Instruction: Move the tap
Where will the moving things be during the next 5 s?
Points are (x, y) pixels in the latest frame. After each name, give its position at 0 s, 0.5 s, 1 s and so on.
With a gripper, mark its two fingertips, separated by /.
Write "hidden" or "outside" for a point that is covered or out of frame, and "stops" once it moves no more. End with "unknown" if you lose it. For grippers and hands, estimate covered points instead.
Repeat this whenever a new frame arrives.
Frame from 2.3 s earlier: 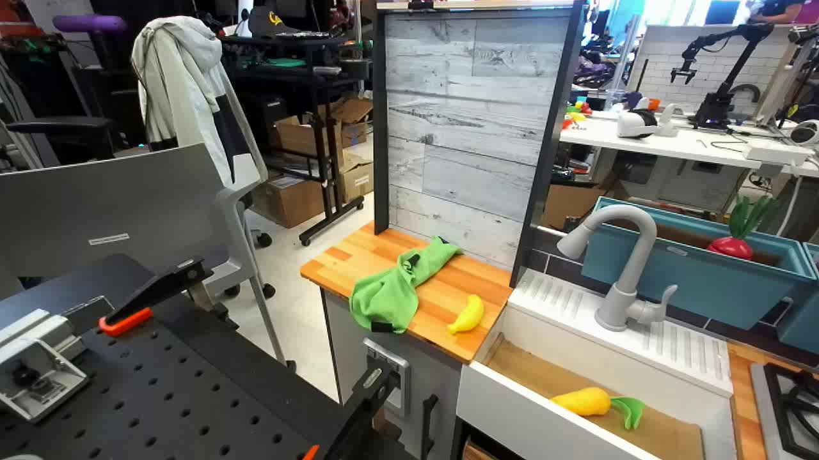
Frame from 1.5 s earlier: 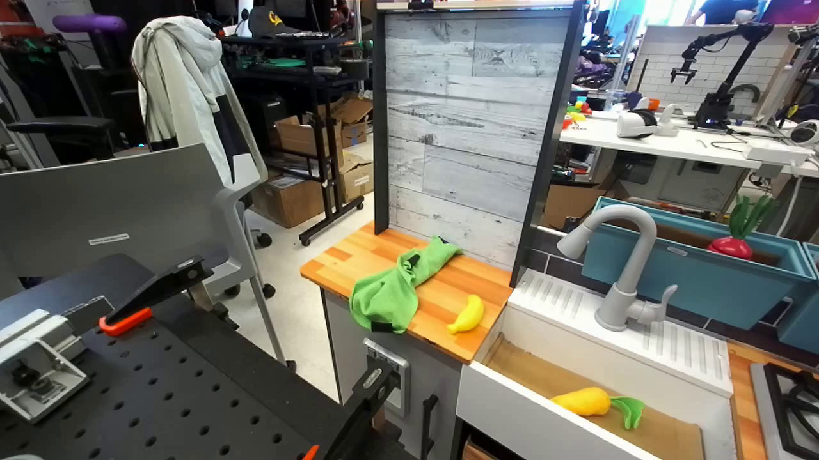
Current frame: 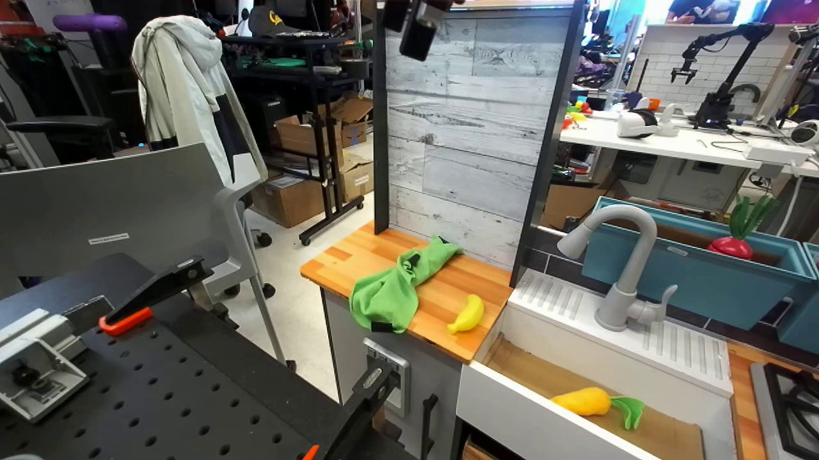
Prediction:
gripper: (415, 60)/(394, 35) (466, 87)/(450, 60) (466, 86)/(450, 60) (494, 154)/(479, 121) (529, 193)/(519, 157) (570, 199)/(566, 165) (578, 216)/(581, 184) (583, 239)/(586, 209) (602, 245)/(602, 231) (602, 247)/(602, 244) (606, 255)/(605, 251)

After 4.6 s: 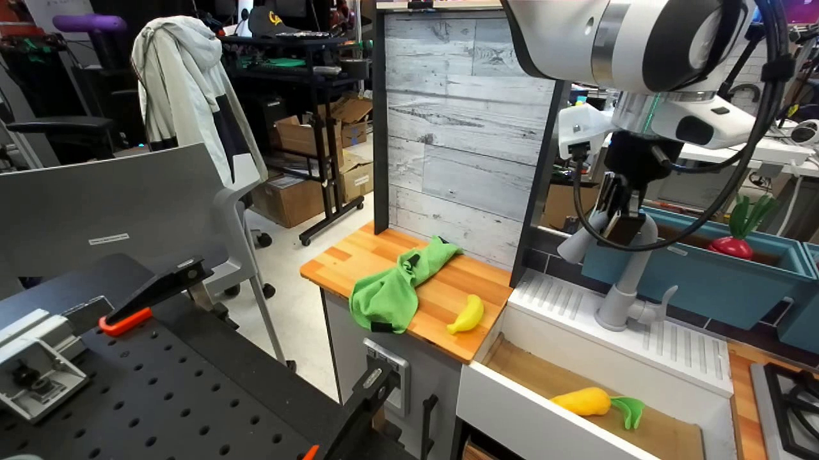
gripper: (603, 251)/(602, 248) (608, 259)/(604, 252) (619, 273)/(599, 246) (615, 267)/(585, 233) (605, 252)/(578, 224) (590, 241)/(581, 231) (590, 241)/(582, 233) (593, 244)/(585, 236) (596, 247)/(588, 239) (596, 248)/(589, 239) (607, 264)/(595, 249)

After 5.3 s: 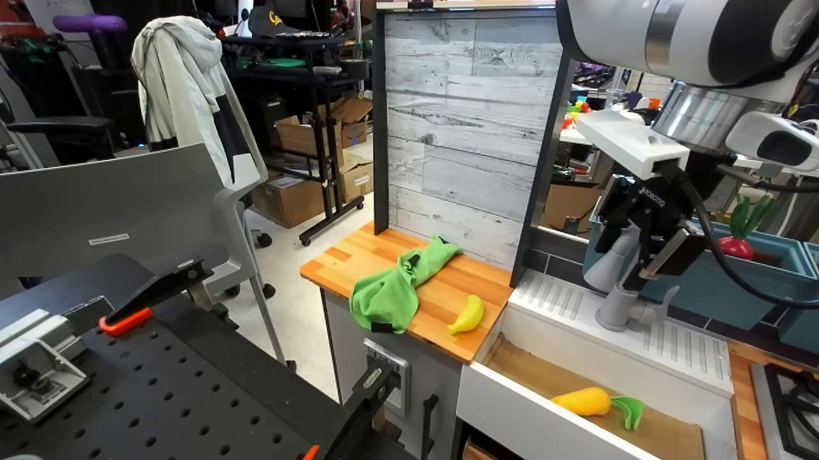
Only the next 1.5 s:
gripper: (629, 290)/(602, 258) (640, 301)/(603, 260) (637, 301)/(600, 259) (628, 281)/(593, 241)

